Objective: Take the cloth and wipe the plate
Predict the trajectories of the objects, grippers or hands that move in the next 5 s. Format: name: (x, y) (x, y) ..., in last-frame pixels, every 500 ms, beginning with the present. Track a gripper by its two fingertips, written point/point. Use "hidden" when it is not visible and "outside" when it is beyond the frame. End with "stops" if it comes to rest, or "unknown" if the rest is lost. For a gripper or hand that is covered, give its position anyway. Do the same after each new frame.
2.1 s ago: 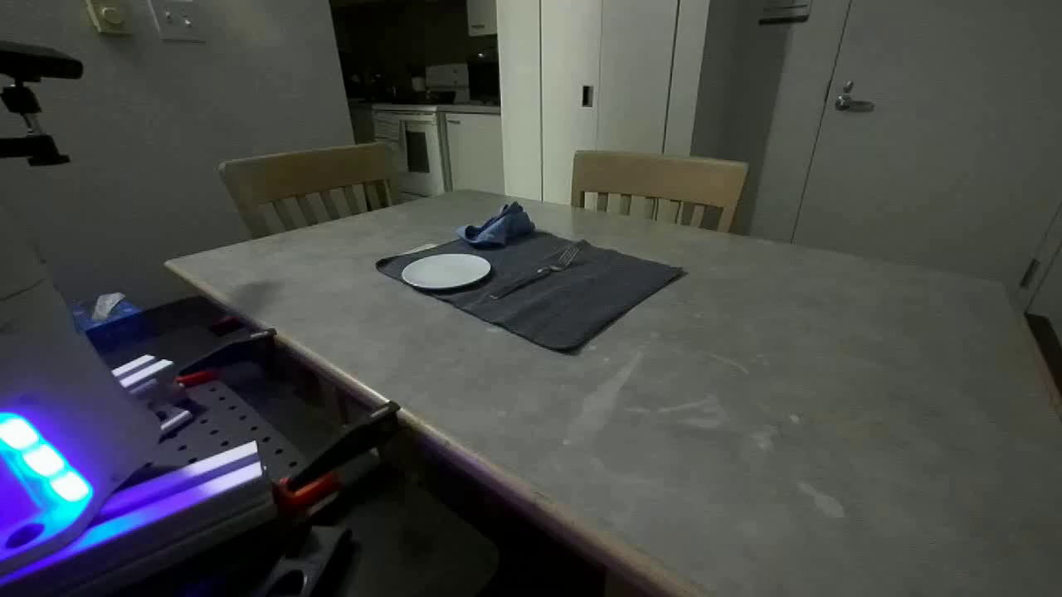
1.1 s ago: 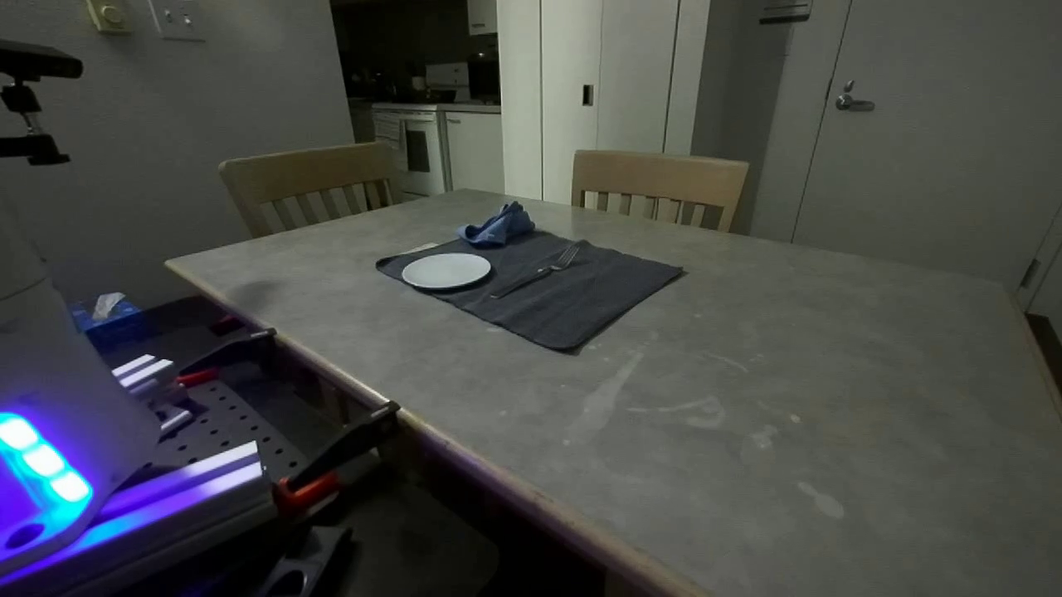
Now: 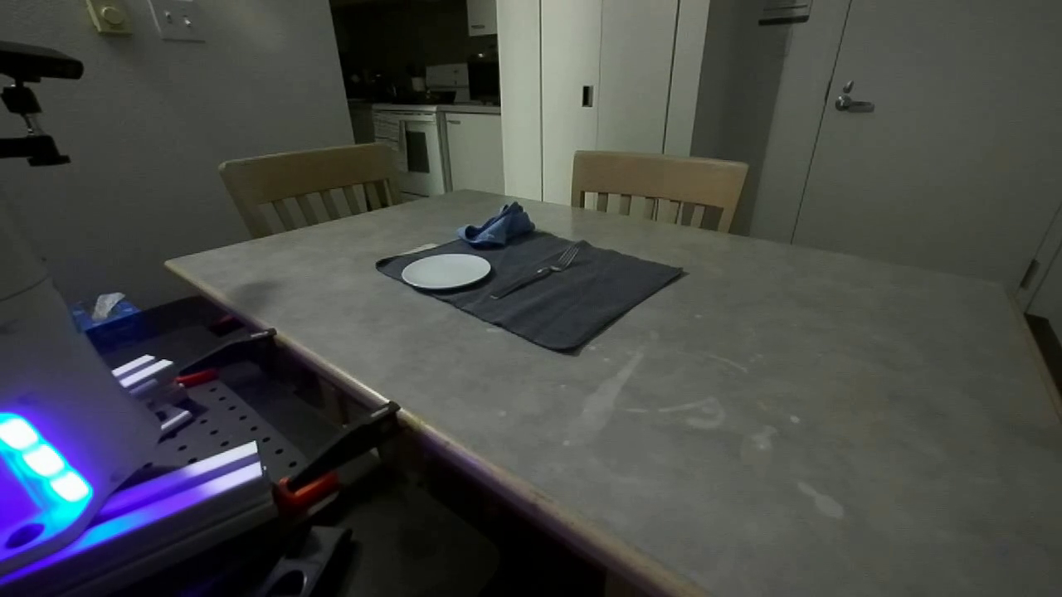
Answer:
gripper: outside outside outside outside (485, 46)/(425, 45) (498, 81)/(445, 76) (513, 103)/(465, 99) (531, 145)/(487, 140) (528, 190)/(488, 179) (522, 220)/(486, 204) (512, 238)/(484, 224)

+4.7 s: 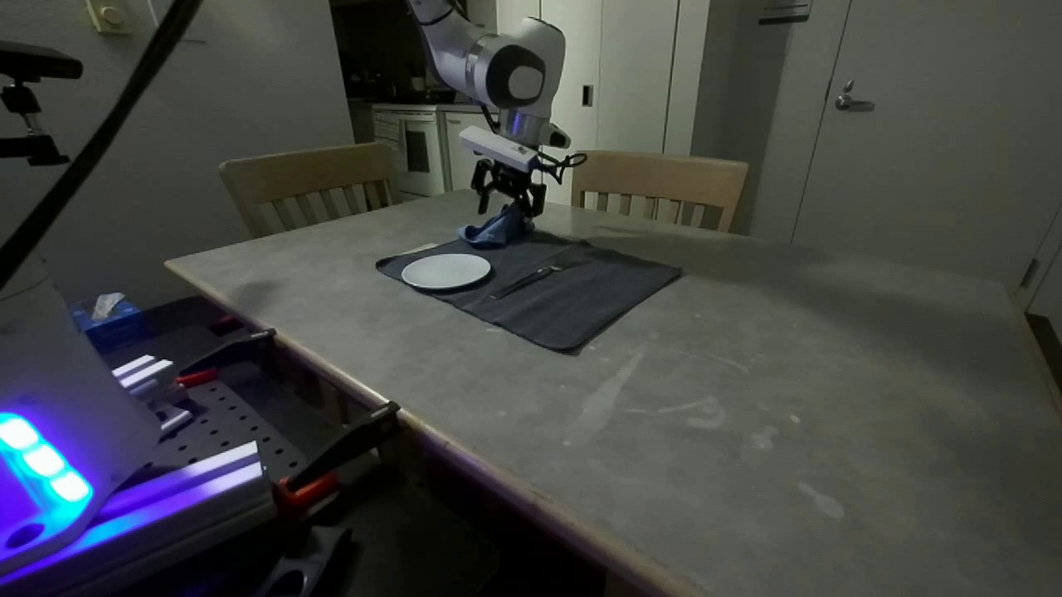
blue cloth: (499, 227) (490, 219) (478, 208) (454, 180) (436, 182) (427, 208) (433, 235) (434, 244) (430, 247) (422, 248) (404, 246)
gripper: (519, 231)/(484, 214) (505, 236)/(485, 226) (481, 211)/(478, 209) (457, 181)/(454, 178) (445, 182)/(441, 178) (429, 214)/(426, 210) (442, 243)/(439, 240) (441, 249)/(438, 246) (427, 248)/(424, 244) (431, 254)/(428, 250) (402, 242)/(399, 238)

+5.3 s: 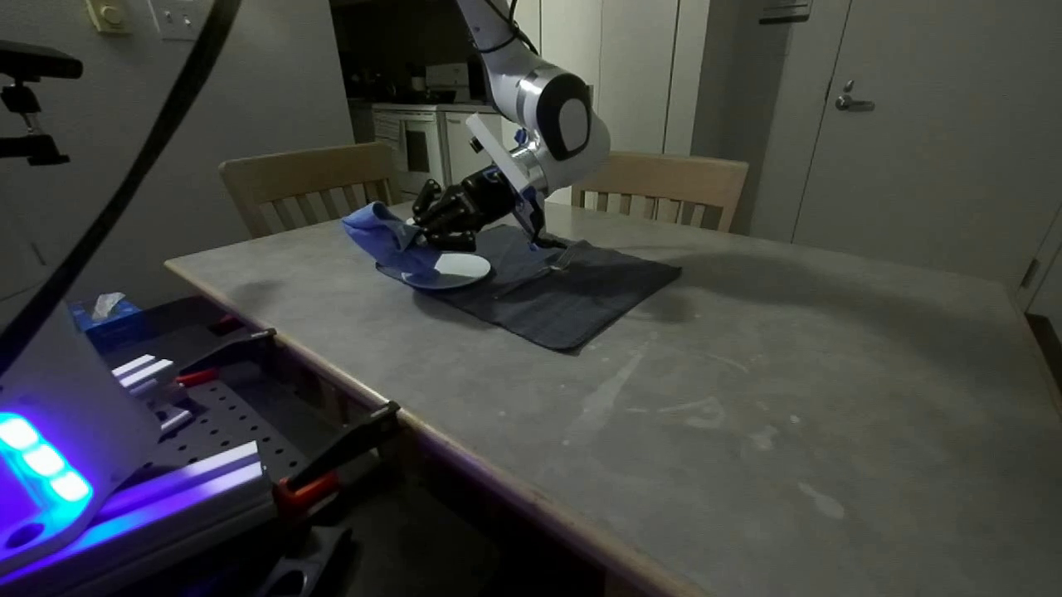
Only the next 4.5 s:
blue cloth: (392, 245) (430, 263) (437, 257) (419, 254) (434, 263) (439, 262) (458, 243) (473, 236) (484, 235) (494, 234)
gripper: (399, 249)/(396, 245) (440, 272)/(438, 268) (447, 259)/(444, 256) (429, 262)/(426, 258) (446, 278)/(444, 274) (457, 271)/(454, 268) (459, 257)/(456, 254) (482, 196)/(479, 194) (494, 215)/(490, 213) (505, 237)/(492, 228)

